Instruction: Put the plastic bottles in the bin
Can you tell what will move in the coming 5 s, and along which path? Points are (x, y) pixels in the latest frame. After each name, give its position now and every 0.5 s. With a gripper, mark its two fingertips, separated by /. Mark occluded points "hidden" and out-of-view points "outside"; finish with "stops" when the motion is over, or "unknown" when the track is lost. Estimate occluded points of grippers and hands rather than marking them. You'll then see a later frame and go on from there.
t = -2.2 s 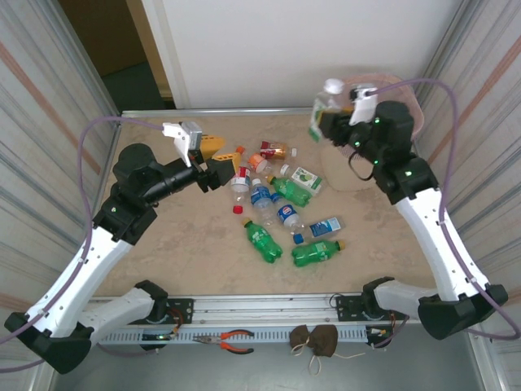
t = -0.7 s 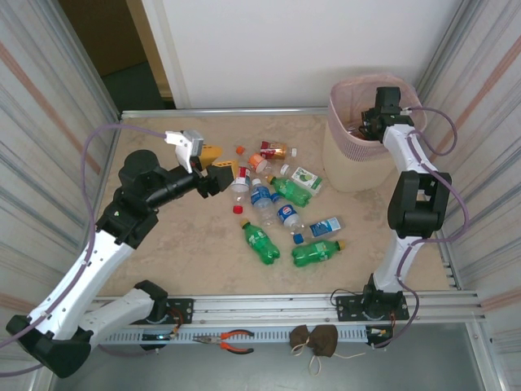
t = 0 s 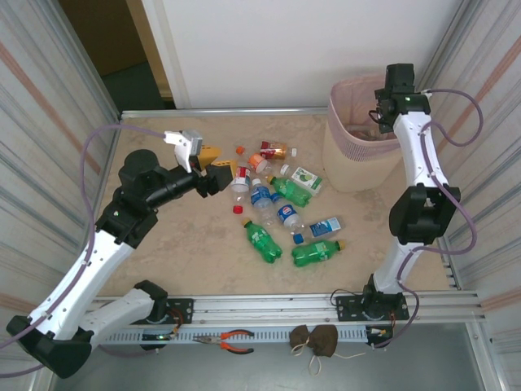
green soda bottle with yellow cap: (262, 241) (262, 241) (261, 241) (261, 241) (261, 241) (261, 241) (262, 242) (259, 238) (253, 221) (252, 200) (256, 194)
robot's left gripper: (220, 152)/(236, 164) (226, 160)/(242, 167) (225, 183)/(241, 183) (229, 213)/(243, 206) (236, 226)/(248, 215) (242, 225)/(251, 215) (246, 226)/(251, 219) (245, 224)/(250, 218) (237, 190)/(243, 188) (248, 162)/(252, 165) (256, 157)/(258, 163)
robot's right gripper: (387, 100)/(390, 123) (394, 91)/(402, 113) (402, 118)/(415, 139) (396, 137)/(410, 156) (387, 136)/(403, 155) (389, 137)/(405, 155) (394, 139)/(410, 158) (394, 139)/(409, 157) (349, 145)/(367, 150) (294, 177)/(307, 161) (260, 200)/(268, 176)

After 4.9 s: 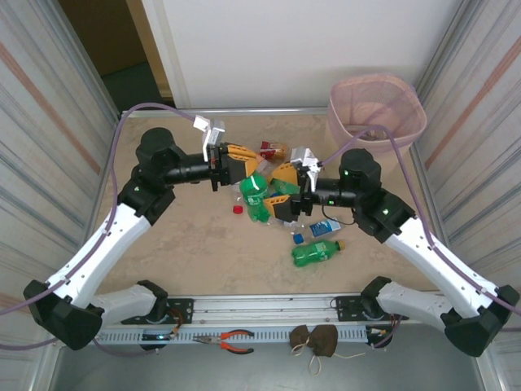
green soda bottle with yellow cap: (256, 194) (258, 195) (262, 187) (268, 175) (323, 125) (363, 106) (366, 116) (362, 126) (361, 130) stops
robot's left gripper: (256, 157)/(258, 163) (258, 159)/(259, 166) (257, 157)/(258, 166) (245, 147)/(250, 168) (241, 149)/(248, 170) (241, 151)/(249, 170) (243, 154)/(250, 172) (243, 154)/(251, 173) (241, 153)/(250, 171) (240, 154)/(249, 171) (238, 159)/(249, 172)
robot's right gripper: (265, 199)/(273, 175) (251, 201)/(257, 179) (250, 197)/(255, 180) (257, 183)/(264, 168) (318, 121)/(333, 117) (363, 94)/(379, 95) (359, 116)/(374, 115) (354, 141)/(368, 139) (356, 143)/(371, 141) (351, 138)/(371, 134) (359, 118)/(382, 114)

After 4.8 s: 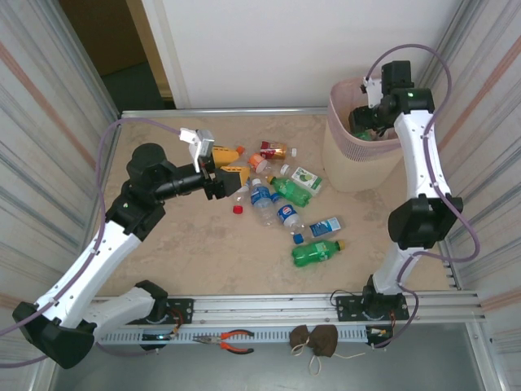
clear bottle with red label and red cap: (240, 185) (240, 185) (240, 185) (240, 185) (240, 185) (244, 186) (262, 190) (274, 210) (275, 237) stops
robot's left gripper: (238, 156)/(249, 171) (236, 164)/(250, 173) (228, 183)/(244, 187) (229, 204)/(243, 206) (233, 211)/(244, 212) (233, 212)/(241, 213) (234, 193)/(241, 196) (246, 211)/(246, 221) (249, 210)/(245, 216) (251, 205)/(247, 211) (251, 206)/(247, 212)
robot's right gripper: (357, 125)/(379, 121) (361, 112)/(384, 109) (357, 125)/(380, 122) (356, 131)/(379, 129) (355, 131)/(378, 129) (353, 131)/(375, 128) (333, 134)/(353, 129) (304, 158)/(321, 148) (278, 218)/(291, 203) (271, 238)/(284, 222) (270, 238)/(281, 224)

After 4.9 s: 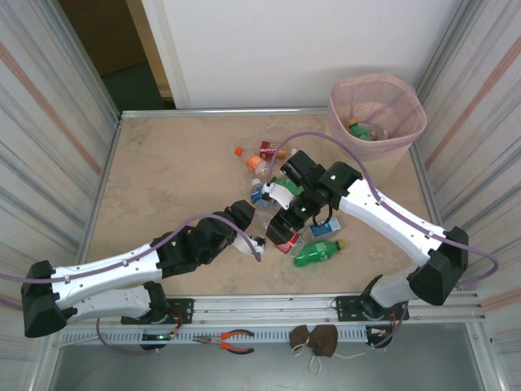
clear bottle with red label and red cap: (278, 235) (278, 234) (282, 223) (310, 169) (360, 113) (373, 112) (376, 125) (377, 130) stops
robot's left gripper: (251, 206)/(247, 212) (252, 206)/(247, 212) (255, 200)/(246, 216) (240, 183)/(241, 207) (209, 165)/(223, 187) (213, 166)/(228, 188) (212, 165)/(226, 188) (212, 165)/(227, 188) (212, 165)/(227, 188) (213, 164)/(230, 185) (220, 163)/(239, 172)
robot's right gripper: (270, 238)/(281, 224) (270, 238)/(280, 226) (275, 227)/(285, 217) (300, 177)/(314, 170) (352, 111)/(370, 109) (374, 113)/(392, 113) (373, 136)/(390, 135) (370, 147)/(391, 146) (371, 133)/(396, 131) (377, 120)/(399, 119) (372, 127)/(394, 128)

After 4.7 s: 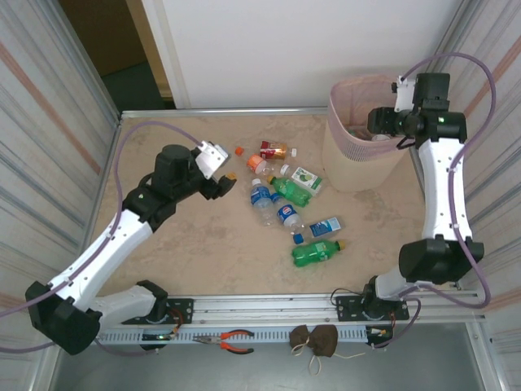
water bottle with blue label and white cap: (262, 202) (262, 202) (262, 202) (262, 202) (263, 202) (261, 202) (254, 179) (257, 174) (261, 181) (263, 180) (280, 166)
robot's left gripper: (214, 157)/(233, 176) (225, 174)/(244, 176) (243, 201)/(263, 196) (253, 214)/(272, 207) (258, 215)/(274, 208) (257, 215)/(270, 209) (249, 192)/(262, 191) (254, 184)/(263, 194) (259, 188)/(265, 200) (259, 188)/(265, 200) (255, 182)/(264, 200)
robot's right gripper: (375, 121)/(397, 122) (371, 131)/(393, 133) (365, 139)/(386, 141) (363, 138)/(384, 139) (362, 138)/(383, 139) (362, 138)/(383, 139) (341, 139)/(361, 137) (296, 143)/(312, 138) (260, 150)/(272, 146) (261, 150)/(266, 148) (277, 136)/(284, 134)

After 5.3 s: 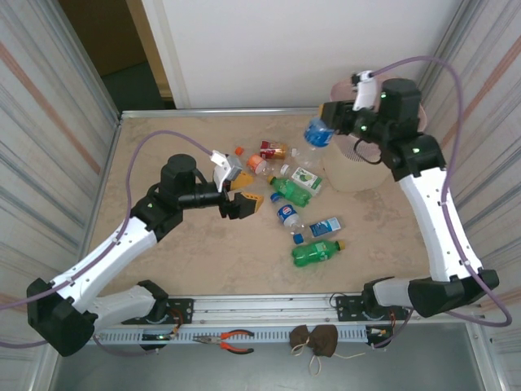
green soda bottle with yellow cap: hidden (360, 137) (360, 137) (357, 134) (350, 125) (351, 130) hidden hidden hidden hidden hidden
clear bottle with red label and red cap: hidden (381, 133) (380, 133) (372, 135) (369, 135) (370, 136) (371, 136) (371, 137) hidden hidden hidden
water bottle with blue label and white cap: (315, 138) (384, 104) (394, 118) (391, 130) (385, 135) (396, 134) hidden hidden hidden hidden hidden
robot's left gripper: (253, 182)/(263, 200) (253, 181)/(263, 200) (254, 183)/(264, 200) (256, 183)/(265, 200) (256, 183)/(265, 200) (256, 183)/(265, 200) (256, 183)/(265, 200) (252, 182)/(263, 198) (234, 177)/(253, 179) (225, 164)/(238, 152) (233, 158)/(241, 145)
robot's right gripper: (323, 106)/(331, 106) (398, 70)/(408, 70) (396, 86)/(406, 84) (389, 111)/(398, 110) (379, 124)/(394, 123) (375, 109)/(394, 108) (347, 107)/(357, 106) (346, 123)/(355, 122) (352, 115)/(364, 114) (353, 120)/(365, 118) (353, 119)/(365, 118)

